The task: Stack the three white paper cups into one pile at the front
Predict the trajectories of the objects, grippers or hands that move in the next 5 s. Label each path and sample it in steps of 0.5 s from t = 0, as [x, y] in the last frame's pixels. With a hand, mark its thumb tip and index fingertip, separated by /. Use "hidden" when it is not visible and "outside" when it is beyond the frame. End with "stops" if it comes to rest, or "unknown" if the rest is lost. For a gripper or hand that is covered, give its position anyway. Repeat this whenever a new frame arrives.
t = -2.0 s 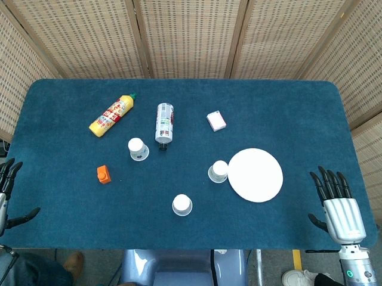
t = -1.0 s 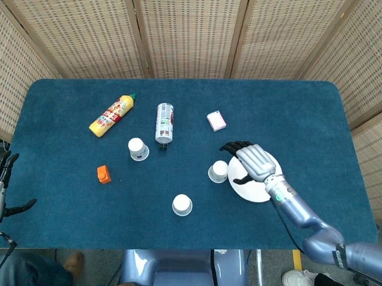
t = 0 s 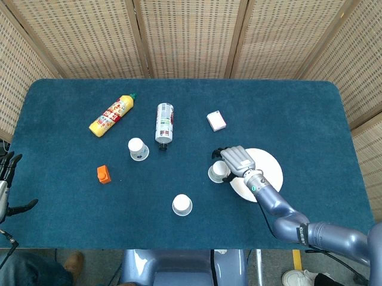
white paper cup: [218, 172] [214, 172] [199, 188] [188, 200] [182, 199] [178, 202] [177, 203] [177, 203] [177, 203] [182, 204] [182, 204]
left robot hand: [38, 200]/[22, 155] [39, 201]/[23, 155] [41, 203]/[27, 157] [42, 205]/[29, 159] [42, 205]/[29, 159] [42, 205]/[30, 159] [43, 205]/[30, 160] [44, 206]/[32, 160] [44, 206]/[32, 160] [45, 206]/[33, 160] [57, 195]/[51, 151]
right robot hand: [223, 180]/[213, 157] [220, 179]/[214, 161] [207, 196]/[198, 177] [196, 209]/[184, 189] [189, 207]/[177, 189] [192, 210]/[170, 181] [196, 212]/[172, 186] [189, 216]/[173, 206] [183, 213]/[167, 203] [196, 211]/[184, 201] [233, 202]/[210, 169]

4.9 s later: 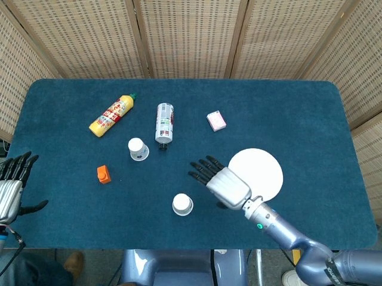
white paper cup: [138, 150] [138, 150] [138, 150] [138, 150] [138, 150] [139, 149] [148, 165] [163, 193] [178, 202] [182, 204] [182, 204]
left robot hand: [48, 201]/[38, 155] [94, 172]/[103, 131] [134, 162]/[148, 129] [133, 157]/[145, 130] [137, 157]/[144, 132] [138, 157]/[143, 134] [143, 173]/[152, 153] [156, 201]/[170, 184] [170, 209]/[186, 194] [172, 212]/[204, 187] [133, 193]/[148, 155]
right robot hand: [217, 204]/[189, 173] [298, 194]/[294, 154] [302, 203]/[303, 162] [305, 201]/[307, 160] [306, 200]/[309, 159] [308, 199]/[312, 158] [309, 199]/[314, 158] [310, 199]/[315, 158] [312, 199]/[318, 157] [314, 199]/[321, 157] [316, 200]/[323, 158]

